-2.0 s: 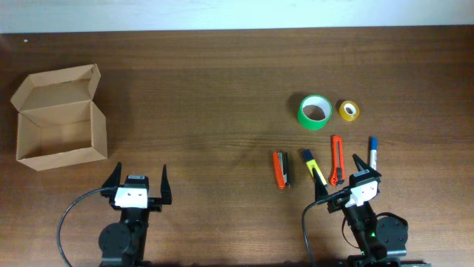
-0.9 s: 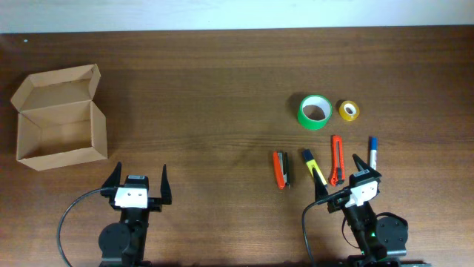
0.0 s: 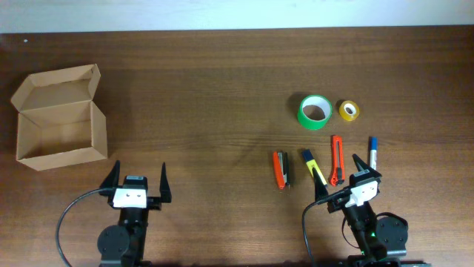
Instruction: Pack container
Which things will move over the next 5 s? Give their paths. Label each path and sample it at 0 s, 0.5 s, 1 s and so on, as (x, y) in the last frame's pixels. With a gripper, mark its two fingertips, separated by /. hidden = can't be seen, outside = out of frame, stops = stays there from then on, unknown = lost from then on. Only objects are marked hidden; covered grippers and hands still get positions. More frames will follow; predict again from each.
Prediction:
open cardboard box: (60, 118) (60, 118) (60, 118) (60, 118) (60, 118) (60, 118) (59, 116) (70, 101) (138, 62) (187, 57) (218, 73)
robot's left gripper: (120, 162)/(162, 163) (100, 127)/(147, 126) (97, 57)/(144, 63) (69, 93)/(111, 89) (91, 134)/(117, 129) (86, 132)/(106, 127) (102, 134)/(103, 134) (102, 98)/(102, 98) (180, 66)/(180, 66) (235, 90)/(235, 90) (257, 106)/(257, 106)
robot's right gripper: (316, 169)/(353, 156) (334, 143)/(375, 140) (350, 86)/(396, 84) (348, 92)/(389, 96) (346, 97)/(386, 102) (346, 99)/(386, 104) (346, 99)/(386, 104) (350, 98)/(390, 103) stops

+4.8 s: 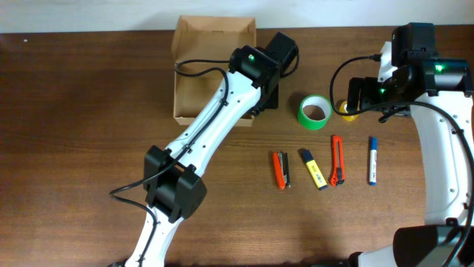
open cardboard box: (215, 71) (222, 76) (220, 86) (218, 96) stops
robot's left gripper: (254, 102)/(254, 102) (262, 105)/(262, 105) (258, 114)/(258, 114) (247, 117)/(261, 116) (240, 84)/(261, 86) (114, 24)/(145, 15) (16, 94)/(56, 76) (28, 113)/(70, 97) stops
robot's right gripper: (350, 101)/(391, 105) (350, 101)/(391, 105) (350, 101)/(391, 105) (350, 101)/(391, 105) (351, 101)/(392, 105) (352, 105)/(393, 109) (358, 129)/(402, 134) (334, 115)/(370, 121) (327, 103)/(355, 108) (315, 105)/(344, 107) (315, 114)/(342, 115)

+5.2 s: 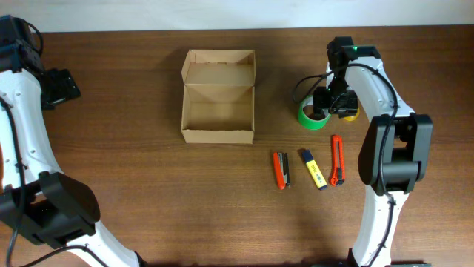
green tape roll: (315, 112) (315, 112) (315, 112) (313, 117) (309, 99) (283, 97) (242, 107) (233, 113) (222, 116) (217, 112) (218, 98)
robot's right gripper: (318, 115)/(338, 116) (318, 116)/(337, 117) (321, 117)/(334, 118) (327, 119)/(327, 119) (323, 109)/(324, 109) (299, 89)/(299, 89) (259, 100)/(259, 100) (243, 104)/(243, 103) (233, 108)/(233, 107) (229, 106)/(229, 106) (230, 87)/(230, 87)

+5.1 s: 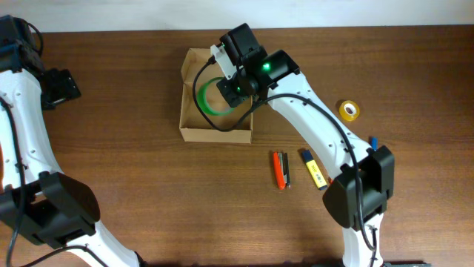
open cardboard box: (217, 96) (217, 96) (220, 99) (224, 103) (228, 106) stops
green tape roll: (218, 96) (225, 106) (231, 115) (237, 123) stops
robot's right gripper: (231, 87)/(231, 87) (238, 97)/(238, 97) (242, 105)/(243, 105) (248, 118)/(248, 117) (241, 123)/(260, 109) (239, 101)/(260, 85) (304, 69)/(338, 58) (376, 108)/(408, 113) (366, 116)/(381, 120) (353, 113)/(374, 118) (348, 101)/(375, 106)

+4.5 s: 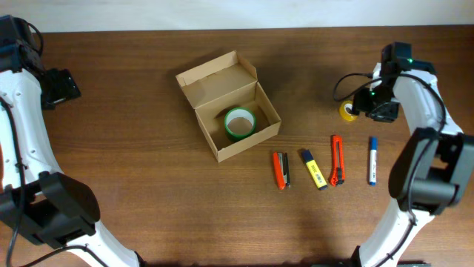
small yellow tape roll: (349, 111) (349, 111) (349, 111) (349, 111) (349, 111) (349, 112) (350, 112) (355, 114) (356, 109) (344, 84) (316, 69)
robot's right gripper: (352, 113)/(373, 118) (349, 101)/(375, 106) (351, 103)/(378, 108) (357, 106)/(384, 111) (354, 113)/(380, 118) (354, 113)/(380, 118) (351, 114)/(375, 118) (362, 116)/(363, 116) (360, 115)/(360, 116) (362, 79)/(363, 79) (305, 63)/(305, 63)

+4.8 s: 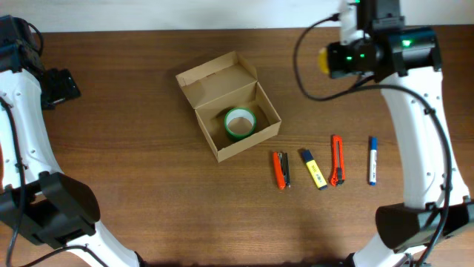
small yellow tape roll: (330, 61) (297, 81) (264, 101) (241, 116) (240, 123) (241, 125) stops
robot's right gripper: (334, 58)/(334, 58) (273, 77)/(274, 76) (253, 97)/(253, 97) (245, 111)/(245, 111) (242, 118)/(242, 118) (236, 129)/(249, 117) (238, 94)/(261, 77) (320, 74)/(357, 65) (347, 150)/(380, 152) (329, 162)/(356, 165) (339, 161)/(365, 166)

